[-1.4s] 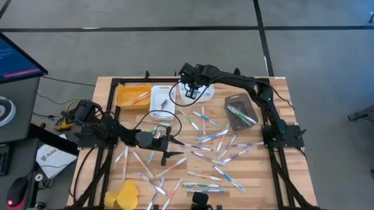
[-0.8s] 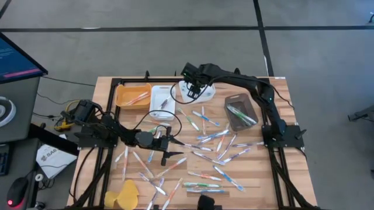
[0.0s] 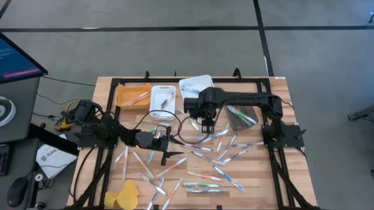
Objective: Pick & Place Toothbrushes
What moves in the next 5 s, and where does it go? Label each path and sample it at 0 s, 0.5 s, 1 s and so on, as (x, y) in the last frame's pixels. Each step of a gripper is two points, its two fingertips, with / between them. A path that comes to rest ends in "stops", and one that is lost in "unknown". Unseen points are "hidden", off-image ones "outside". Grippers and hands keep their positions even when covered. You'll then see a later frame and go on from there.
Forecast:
robot's right gripper: (208, 122)/(208, 115) (210, 128)/(209, 122) (215, 130)/(215, 125) (220, 141)/(220, 136) (216, 141)/(215, 137) (213, 139)/(213, 135) (212, 139)/(211, 135) (209, 137)/(208, 135) (208, 138)/(208, 137) stops

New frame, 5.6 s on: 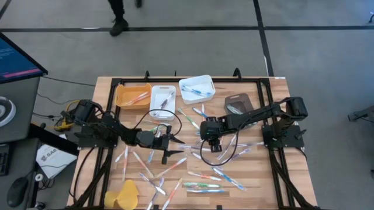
purple wrapped toothbrush: (211, 136) (211, 137) (212, 138) (211, 140) (205, 145) (202, 153) (213, 152) (213, 157) (198, 157) (195, 150) (195, 150)
robot's left gripper: (185, 144)/(184, 151) (185, 144)/(184, 151) (185, 144)/(184, 151) (185, 144)/(184, 151) (185, 144)/(184, 151) (185, 144)/(184, 151) (185, 143)/(184, 151) (188, 138)/(188, 145) (194, 144)/(193, 151) (194, 144)/(193, 152) (195, 141)/(194, 149)
robot's right gripper: (207, 141)/(206, 135) (207, 142)/(206, 136) (207, 139)/(206, 138) (207, 137)/(207, 137) (210, 145)/(210, 144) (201, 154)/(201, 153) (212, 152)/(212, 151) (211, 158)/(211, 157) (198, 158)/(197, 157) (196, 150)/(196, 150) (196, 150)/(195, 149)

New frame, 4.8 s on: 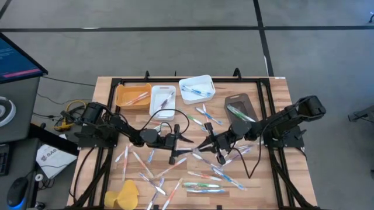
purple wrapped toothbrush: (195, 150) (194, 150) (194, 149) (194, 149) (194, 149) (192, 148) (191, 147) (190, 145) (184, 130) (178, 107) (168, 89)
robot's left gripper: (194, 143)/(193, 151) (197, 140)/(196, 148) (199, 142)/(198, 150) (199, 143)/(198, 150) (199, 144)/(198, 148) (199, 146)/(199, 146) (199, 146)/(199, 146) (195, 145)/(195, 145) (181, 128)/(181, 128) (175, 108)/(175, 108) (163, 96)/(163, 96)
robot's right gripper: (196, 150)/(195, 150) (196, 150)/(195, 149) (195, 149)/(195, 149) (195, 149)/(195, 149) (195, 149)/(195, 149) (195, 148)/(194, 146) (196, 151)/(193, 143) (202, 156)/(198, 146) (217, 177)/(212, 170) (218, 178)/(213, 171) (212, 168)/(208, 161)

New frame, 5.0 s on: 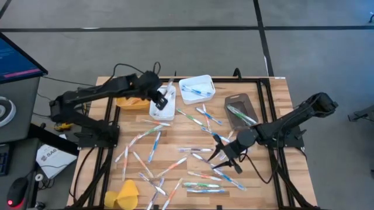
purple wrapped toothbrush: (168, 89) (167, 95) (166, 97) (165, 99) stops
robot's left gripper: (163, 96)/(163, 96) (164, 98)/(164, 98) (161, 103)/(161, 103) (161, 102)/(161, 102) (158, 105)/(158, 105) (158, 103)/(160, 104) (164, 97)/(167, 99) (181, 116)/(182, 120) (180, 122)/(180, 126) stops
robot's right gripper: (212, 168)/(208, 161) (213, 169)/(208, 162) (214, 171)/(209, 164) (214, 171)/(209, 164) (214, 170)/(209, 164) (214, 170)/(209, 164) (214, 170)/(210, 163) (208, 157)/(207, 151) (208, 147)/(208, 143) (207, 147)/(207, 141) (211, 141)/(212, 134)

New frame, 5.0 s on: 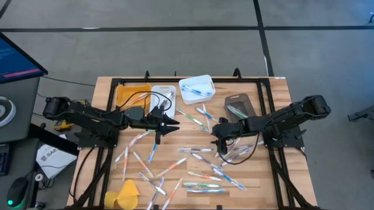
blue wrapped toothbrush: (216, 135) (216, 135) (216, 136) (216, 139) (216, 140) (213, 140) (208, 127) (202, 105) (198, 90) (196, 86) (197, 90)
robot's left gripper: (180, 124)/(180, 128) (180, 124)/(180, 128) (179, 125)/(178, 129) (176, 127)/(176, 131) (175, 127)/(175, 131) (175, 127)/(175, 131) (173, 131)/(173, 135) (172, 130)/(172, 134) (172, 131)/(172, 135) (171, 137)/(171, 141) (171, 136)/(171, 141)
robot's right gripper: (211, 141)/(212, 134) (215, 137)/(216, 132) (216, 136)/(216, 135) (215, 139)/(215, 139) (214, 140)/(214, 140) (213, 138)/(213, 138) (206, 120)/(206, 120) (194, 98)/(194, 98) (195, 83)/(195, 83) (195, 85)/(195, 85) (197, 87)/(197, 87)

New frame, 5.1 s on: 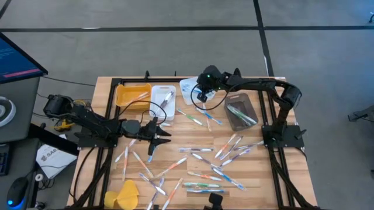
robot's right gripper: (197, 87)/(197, 87) (197, 89)/(198, 88) (194, 89)/(197, 84) (198, 105)/(200, 98) (211, 127)/(212, 120) (222, 145)/(221, 136) (222, 148)/(221, 140) (222, 154)/(220, 147) (218, 160)/(215, 152) (208, 163)/(206, 155) (218, 154)/(216, 147)

